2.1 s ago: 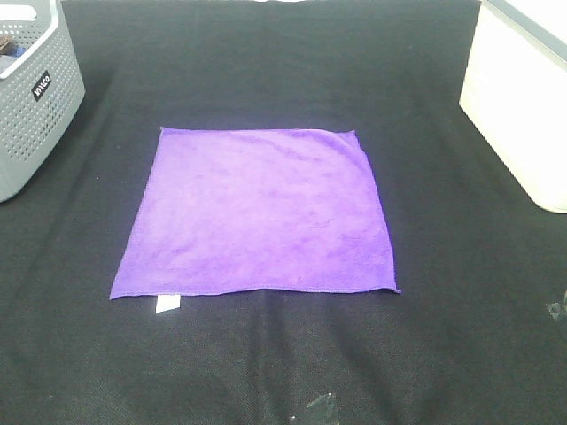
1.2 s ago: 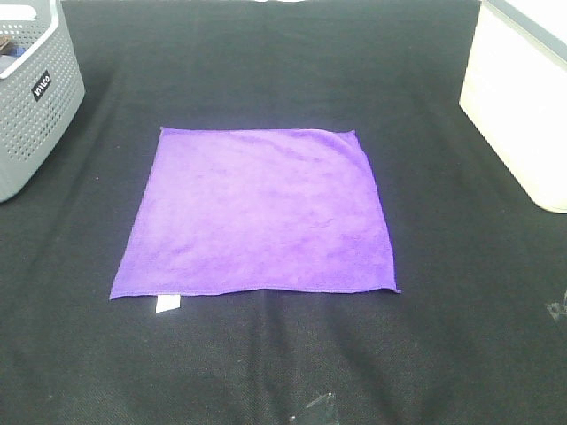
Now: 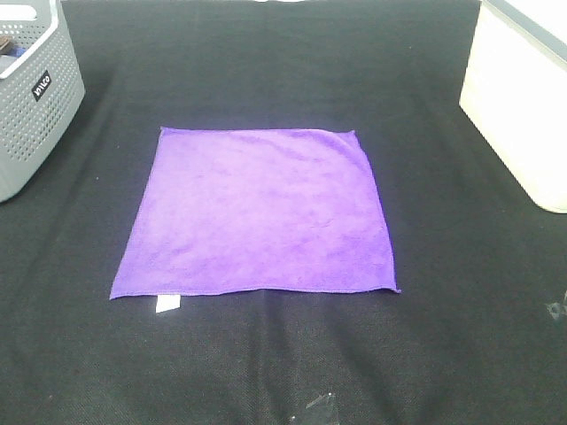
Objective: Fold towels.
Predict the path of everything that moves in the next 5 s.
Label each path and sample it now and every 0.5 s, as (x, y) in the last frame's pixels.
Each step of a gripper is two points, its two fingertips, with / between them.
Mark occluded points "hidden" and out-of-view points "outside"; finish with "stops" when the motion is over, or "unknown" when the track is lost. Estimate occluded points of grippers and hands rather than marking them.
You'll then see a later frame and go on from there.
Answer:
left gripper: outside outside outside outside outside outside outside (66, 205)/(14, 242) (104, 231)/(50, 259) (106, 238)/(51, 262) (109, 245)/(56, 270)
right gripper: outside outside outside outside outside outside outside (452, 198)/(505, 241) (440, 225)/(489, 267) (406, 230)/(456, 265) (386, 232)/(433, 264)

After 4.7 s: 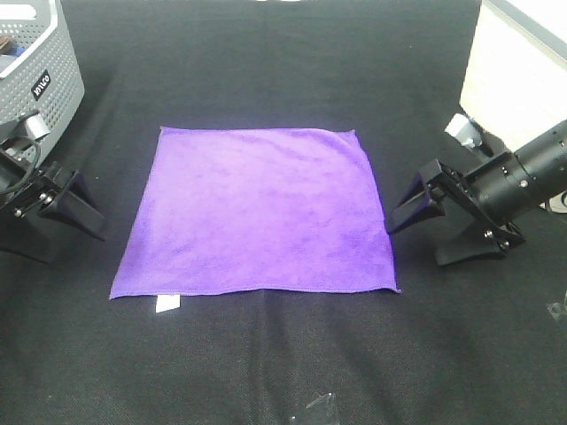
purple towel: (259, 214) (259, 214) (259, 214) (259, 214) (261, 213) (263, 213) (265, 214) (265, 220) (261, 209) (260, 192) (260, 185)
left gripper: (105, 240)/(50, 263) (112, 250)/(61, 276) (122, 259)/(73, 286) (139, 266)/(93, 290) (183, 277)/(144, 290) (179, 286)/(164, 290) (171, 292)/(166, 294) (146, 285)/(141, 288) (153, 231)/(148, 233) (176, 178)/(171, 180) (185, 166)/(181, 167)
right gripper: (389, 231)/(439, 263) (383, 233)/(429, 265) (377, 235)/(420, 267) (366, 240)/(407, 268) (348, 256)/(381, 270) (359, 269)/(372, 273) (375, 280)/(381, 281) (392, 268)/(398, 270) (384, 207)/(389, 209) (365, 150)/(370, 152) (358, 143)/(362, 145)

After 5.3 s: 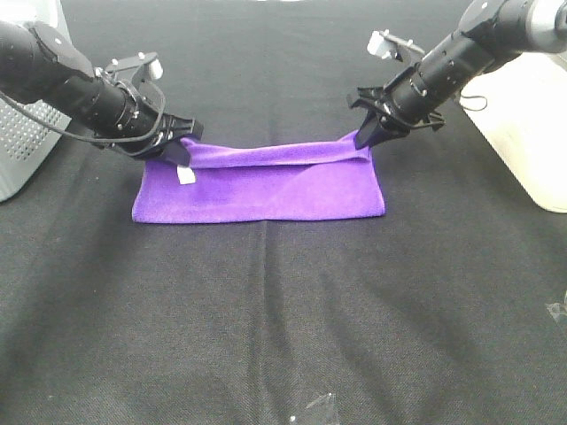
purple towel: (260, 184) (260, 186) (260, 189) (260, 189) (260, 189) (260, 189) (260, 189) (265, 189) (265, 189) (246, 185) (230, 176)
left gripper: (188, 164)/(183, 165) (193, 165)/(182, 166) (198, 166)/(182, 168) (182, 165)/(134, 161) (149, 169)/(98, 172) (155, 180)/(112, 193) (170, 176)/(130, 192) (202, 179)/(161, 188) (206, 188)/(178, 189) (177, 181)/(172, 182) (178, 149)/(174, 149)
right gripper: (357, 145)/(361, 147) (353, 150)/(365, 154) (350, 155)/(369, 160) (353, 137)/(390, 140) (367, 153)/(408, 158) stops

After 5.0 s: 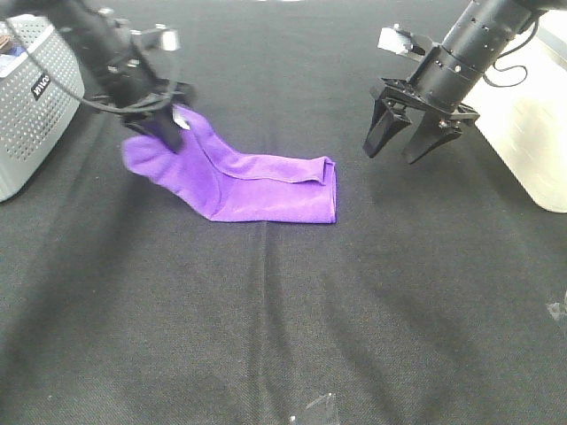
purple towel: (230, 176) (262, 183) (278, 185) (283, 184) stops
left gripper: (178, 149)/(174, 149) (239, 164)/(235, 164) (281, 164)/(270, 164) (304, 152)/(276, 152) (312, 132)/(271, 133) (215, 65)/(169, 62) outside outside outside outside outside
right gripper: (368, 156)/(408, 161) (376, 131)/(417, 136) (386, 97)/(428, 102) (389, 73)/(433, 79) (392, 55)/(436, 62) (413, 48)/(462, 51) outside outside outside outside outside

